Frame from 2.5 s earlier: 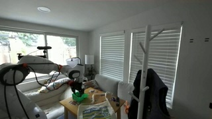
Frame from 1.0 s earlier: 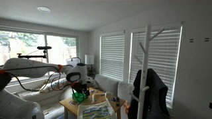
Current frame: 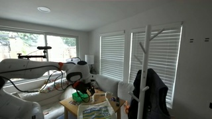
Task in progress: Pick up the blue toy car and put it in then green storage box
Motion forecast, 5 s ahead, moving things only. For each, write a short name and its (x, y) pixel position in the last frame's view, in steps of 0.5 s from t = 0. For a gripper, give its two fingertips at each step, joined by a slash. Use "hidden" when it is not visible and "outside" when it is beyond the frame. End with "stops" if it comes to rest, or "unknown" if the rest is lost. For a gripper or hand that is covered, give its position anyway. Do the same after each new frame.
gripper: (93, 96)/(87, 91) (97, 96)/(90, 92) (111, 96)/(103, 94) (111, 95)/(103, 93) (115, 94)/(107, 93) (118, 94)/(110, 95) (118, 94)/(111, 96) (118, 97)/(111, 98) (117, 96)/(111, 97) (116, 97)/(110, 98) (115, 99)/(112, 100)

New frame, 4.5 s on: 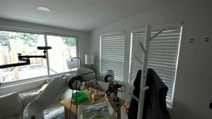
blue toy car: (114, 99) (113, 99) (110, 97) (105, 95) (100, 92) (94, 94) (91, 94) (89, 92) (86, 91) (83, 90) (79, 90)
gripper: (116, 97)/(110, 98) (115, 99)/(112, 100) (115, 98)/(112, 98) (108, 89)/(106, 91) (101, 92)/(98, 93) (95, 94)/(92, 94) (93, 94)/(90, 95) (90, 88)/(87, 89) (87, 87)/(84, 88) (85, 88)/(82, 89) (80, 90)/(77, 91)

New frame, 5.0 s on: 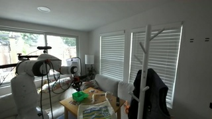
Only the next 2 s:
blue toy car: (79, 90) (78, 93) (79, 94) (79, 95) (79, 96)
gripper: (80, 90)/(77, 91) (79, 92)/(77, 93) (80, 93)/(78, 94) (80, 94)/(77, 95) (81, 91)/(76, 94)

